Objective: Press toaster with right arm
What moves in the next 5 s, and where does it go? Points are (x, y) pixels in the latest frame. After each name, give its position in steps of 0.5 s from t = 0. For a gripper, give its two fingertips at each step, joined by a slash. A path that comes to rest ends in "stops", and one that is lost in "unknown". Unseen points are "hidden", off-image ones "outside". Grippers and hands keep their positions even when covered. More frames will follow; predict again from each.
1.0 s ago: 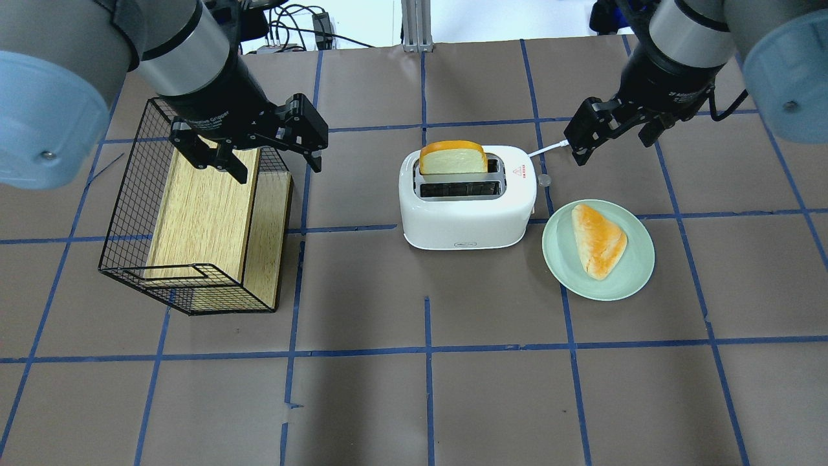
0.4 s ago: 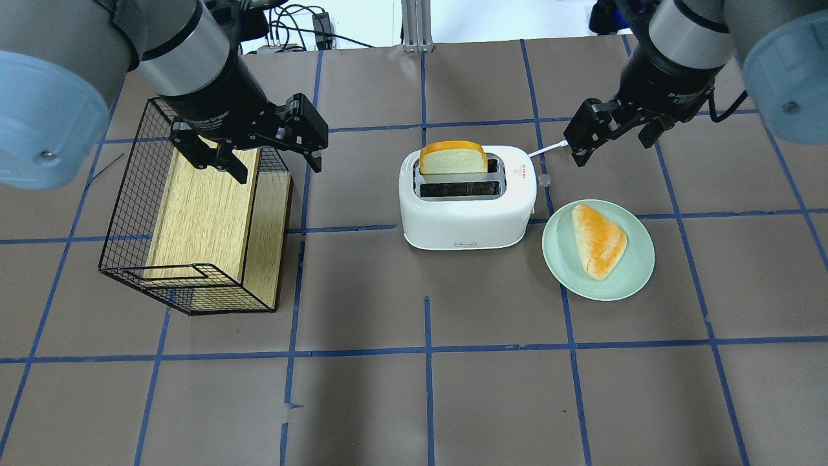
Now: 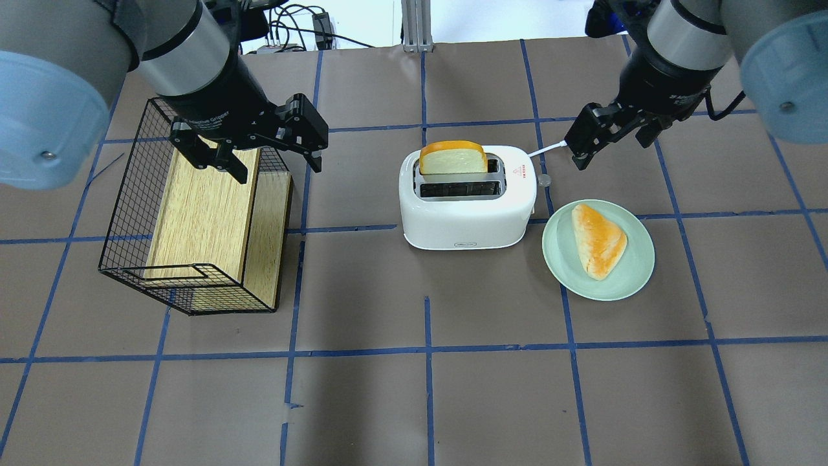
right gripper: (580, 168)/(644, 145) (577, 185)/(590, 184) (568, 182)/(584, 183) (557, 185)/(572, 188) (550, 190)/(566, 192) (545, 193)/(560, 196) (553, 178)/(565, 180) (561, 163)/(569, 164) (568, 163)/(588, 161) (574, 173)/(617, 167) (580, 183)/(646, 173)

